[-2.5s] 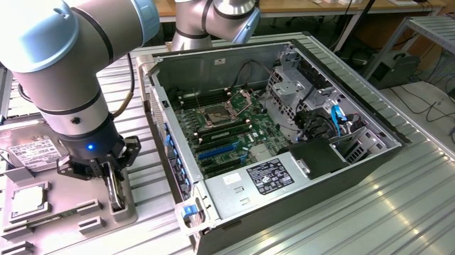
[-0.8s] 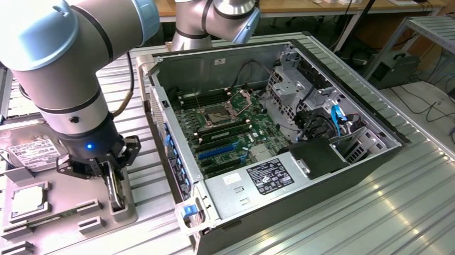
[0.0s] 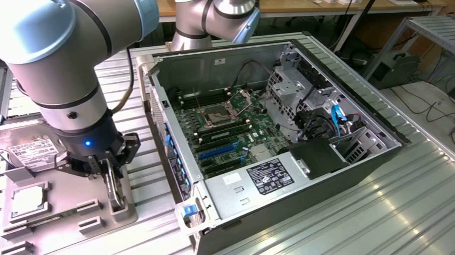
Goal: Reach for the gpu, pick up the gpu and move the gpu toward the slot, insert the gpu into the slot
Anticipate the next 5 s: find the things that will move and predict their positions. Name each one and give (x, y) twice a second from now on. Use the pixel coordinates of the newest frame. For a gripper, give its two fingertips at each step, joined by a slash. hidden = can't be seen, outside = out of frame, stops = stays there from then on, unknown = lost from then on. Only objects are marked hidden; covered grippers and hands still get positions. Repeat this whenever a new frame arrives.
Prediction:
graphics card: (112, 180) (111, 178) (110, 176) (109, 174) (107, 171) (104, 166) (100, 159) (96, 152) (94, 149) stops
gripper: (118, 175)/(107, 178) (117, 173)/(106, 177) (116, 171)/(106, 175) (115, 169)/(104, 172) (114, 166)/(103, 170) (112, 161)/(101, 165) (109, 154)/(97, 157) (105, 146)/(93, 149) stops

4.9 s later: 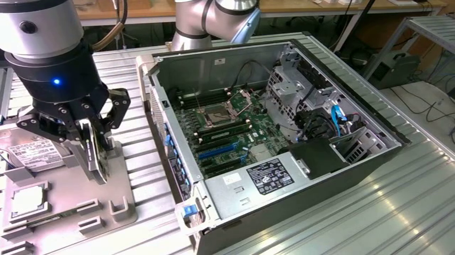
graphics card: (93, 149) (92, 148) (91, 147) (90, 145) (89, 142) (87, 139) (85, 135) (84, 132) (83, 129) (82, 126) (81, 123)
gripper: (105, 146)/(92, 150) (105, 146)/(92, 149) (104, 144)/(91, 147) (102, 141)/(89, 144) (101, 137)/(88, 141) (100, 134)/(86, 138) (98, 131)/(84, 135) (97, 128)/(83, 132) (96, 126)/(82, 129) (95, 123)/(80, 126) (93, 119)/(78, 123)

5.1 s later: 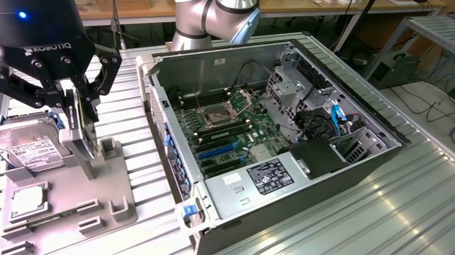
graphics card: (81, 123) (80, 119) (79, 116) (78, 115) (78, 114) (88, 111) (97, 109) (103, 107) (109, 106) (114, 105) (120, 104)
gripper: (93, 119)/(78, 122) (92, 117)/(77, 121) (91, 115)/(75, 118) (90, 114)/(74, 117) (91, 114)/(75, 117) (98, 112)/(83, 115) (110, 110)/(95, 113) (114, 109)/(99, 112) (120, 108)/(105, 111) (125, 107)/(110, 110) (129, 106)/(114, 109)

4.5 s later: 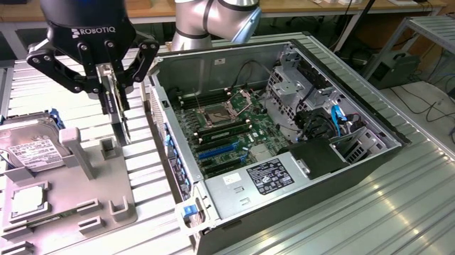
graphics card: (114, 105) (120, 104) (125, 102) (130, 101) (136, 100) (142, 99) (148, 98) (153, 97) (157, 96) (162, 95) (166, 95)
gripper: (125, 107)/(110, 110) (129, 106)/(114, 109) (133, 105)/(119, 108) (138, 105)/(124, 108) (142, 104)/(128, 107) (147, 103)/(133, 106) (152, 102)/(138, 105) (157, 101)/(144, 104) (161, 100)/(149, 103) (165, 99)/(153, 102) (170, 98)/(157, 101)

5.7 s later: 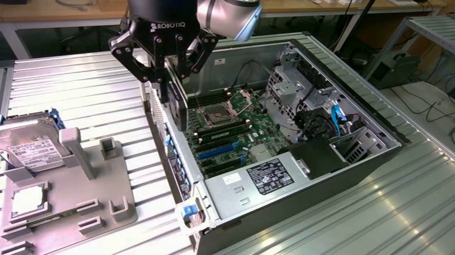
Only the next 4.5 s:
graphics card: (174, 94) (182, 92) (188, 91) (193, 90) (197, 89) (202, 89) (206, 88) (210, 87) (214, 86) (219, 85)
gripper: (178, 97)/(166, 99) (184, 96)/(172, 98) (191, 95)/(179, 97) (195, 94)/(184, 96) (200, 93)/(189, 95) (204, 92)/(193, 94) (208, 91)/(197, 93) (212, 91)/(201, 93) (215, 90)/(205, 92) (219, 89)/(209, 91)

